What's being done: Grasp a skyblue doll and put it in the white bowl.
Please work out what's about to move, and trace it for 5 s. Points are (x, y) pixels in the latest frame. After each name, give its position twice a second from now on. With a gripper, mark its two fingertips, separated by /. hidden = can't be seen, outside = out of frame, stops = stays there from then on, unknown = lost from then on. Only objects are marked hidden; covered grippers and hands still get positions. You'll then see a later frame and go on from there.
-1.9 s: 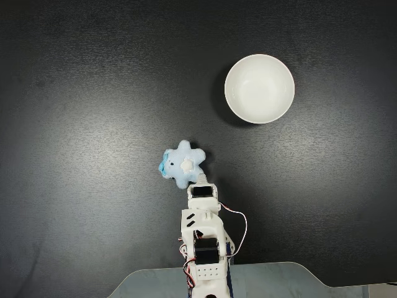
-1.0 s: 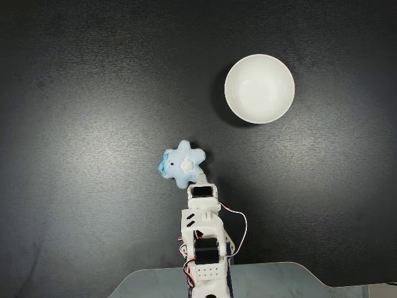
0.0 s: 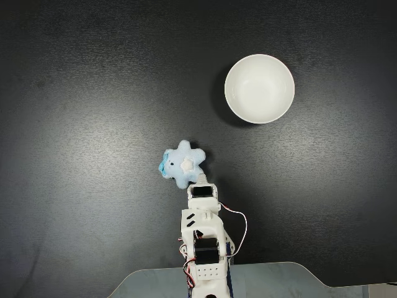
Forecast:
white robot gripper: (202, 174)/(202, 177) (201, 172)/(202, 175) (201, 169)/(202, 172) (197, 158)/(198, 162) (166, 158)/(168, 161) (161, 179)/(163, 182) (163, 173)/(164, 177) (169, 169)/(171, 176) (174, 165)/(177, 176) (178, 158)/(182, 175) (177, 147)/(183, 175)

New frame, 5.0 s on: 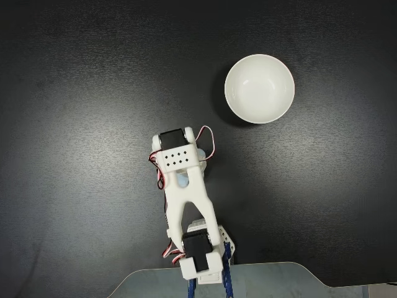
sky-blue plush doll: (183, 164) (183, 164) (182, 164) (181, 163) (179, 164) (178, 165) (181, 165) (193, 152) (212, 128) (232, 105) (258, 88)
white robot gripper: (177, 147)/(183, 175) (177, 145)/(183, 174) (177, 145)/(183, 174) (177, 146)/(182, 174) (178, 154)/(182, 171) (179, 161)/(181, 171) (182, 161)/(184, 170) (193, 147)/(194, 156) (212, 121)/(212, 131) (231, 94)/(230, 106) (259, 76)/(257, 88)

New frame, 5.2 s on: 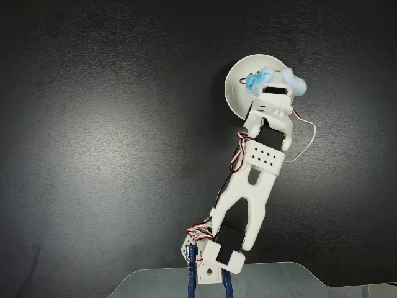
sky-blue plush doll: (276, 84) (273, 86) (274, 80) (270, 84) (265, 88) stops
white robot gripper: (277, 73)/(275, 85) (276, 75)/(273, 87) (279, 62)/(273, 87) (288, 49)/(272, 85) (299, 37)/(271, 83) (238, 111)/(228, 143) (206, 153)/(206, 166) (209, 160)/(209, 167) (213, 169)/(212, 174) (213, 172)/(212, 176) (211, 172)/(211, 176)

